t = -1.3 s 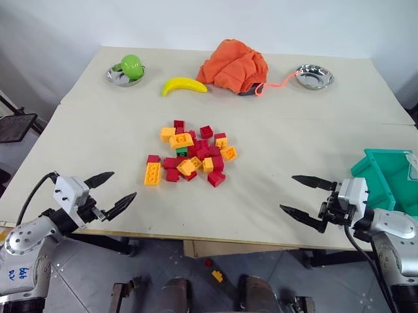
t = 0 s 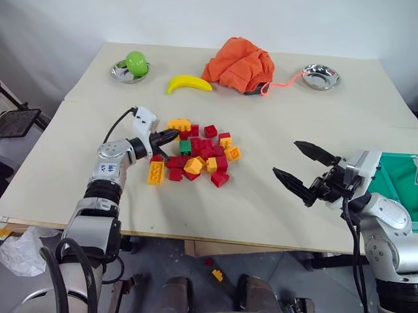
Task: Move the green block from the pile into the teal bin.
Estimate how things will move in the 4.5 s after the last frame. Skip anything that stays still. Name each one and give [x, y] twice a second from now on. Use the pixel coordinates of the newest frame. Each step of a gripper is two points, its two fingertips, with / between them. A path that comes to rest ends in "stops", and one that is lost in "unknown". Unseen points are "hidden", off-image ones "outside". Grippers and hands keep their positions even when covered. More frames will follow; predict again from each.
green block: [185, 147] [186, 147] [187, 147] [182, 148] [180, 145] [190, 123] [241, 157] [291, 198] [291, 198] [394, 167]
yellow rounded block: [179, 125] [178, 120] [176, 119] [169, 118] [167, 119] [172, 118] [170, 118] [168, 117] [172, 117] [176, 117]
long yellow block: [156, 173] [156, 178] [157, 185] [152, 190] [150, 190] [154, 189] hidden [150, 189] hidden hidden
left gripper: [180, 131]/[169, 160] [155, 138]/[157, 164] [130, 152]/[144, 173] [148, 141]/[168, 158] [173, 137]/[188, 151] [187, 114]/[199, 132] [217, 120]/[225, 144] [223, 134]/[226, 164] [199, 175]/[197, 209] [245, 155]/[248, 188]
right gripper: [293, 142]/[272, 168] [285, 149]/[266, 175] [275, 155]/[259, 182] [270, 159]/[255, 186] [274, 165]/[256, 192] [284, 168]/[265, 193] [302, 177]/[279, 200] [301, 181]/[280, 204] [276, 186]/[266, 199] [384, 145]/[362, 155]

